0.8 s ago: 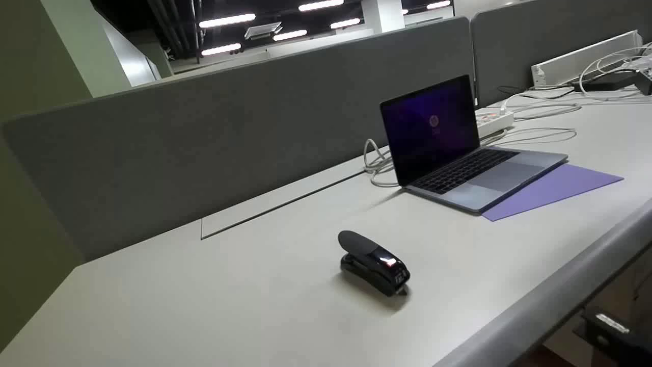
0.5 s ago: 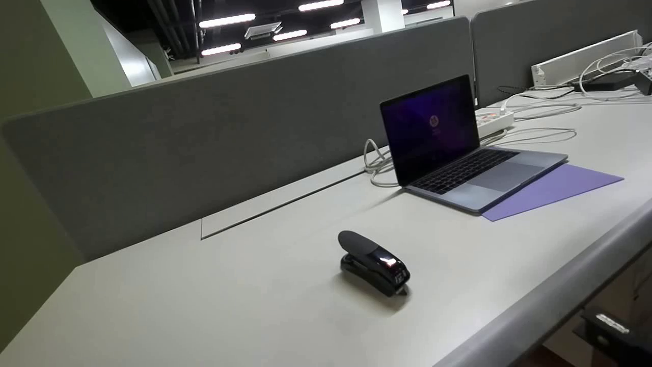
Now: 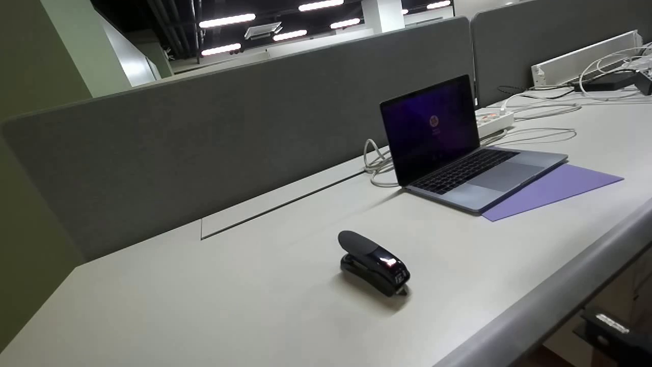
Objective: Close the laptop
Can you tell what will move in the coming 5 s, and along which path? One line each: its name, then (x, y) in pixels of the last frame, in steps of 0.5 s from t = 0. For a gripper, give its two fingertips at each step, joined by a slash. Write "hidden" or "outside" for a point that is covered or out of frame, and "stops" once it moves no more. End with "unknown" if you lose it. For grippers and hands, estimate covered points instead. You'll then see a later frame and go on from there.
black robot gripper: outside outside outside (449, 38)/(476, 30) (441, 41)/(467, 35) (420, 57)/(445, 52) (412, 77)/(433, 72) (410, 88)/(431, 83) (409, 99)/(430, 93) (403, 106)/(425, 101) (397, 103)/(424, 97)

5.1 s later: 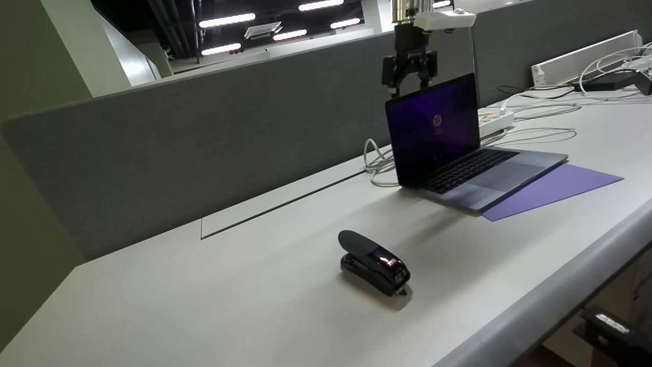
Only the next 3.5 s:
gray laptop: (461, 151) (465, 151) (471, 156) (477, 161) (482, 166) (483, 170) (484, 174) (485, 177)
black robot gripper: (396, 102)/(425, 95) (415, 93)/(448, 87) (433, 108)/(463, 101) (450, 125)/(477, 115) (465, 141)/(490, 130) (468, 155)/(494, 142) (472, 168)/(497, 155) (474, 177)/(499, 163)

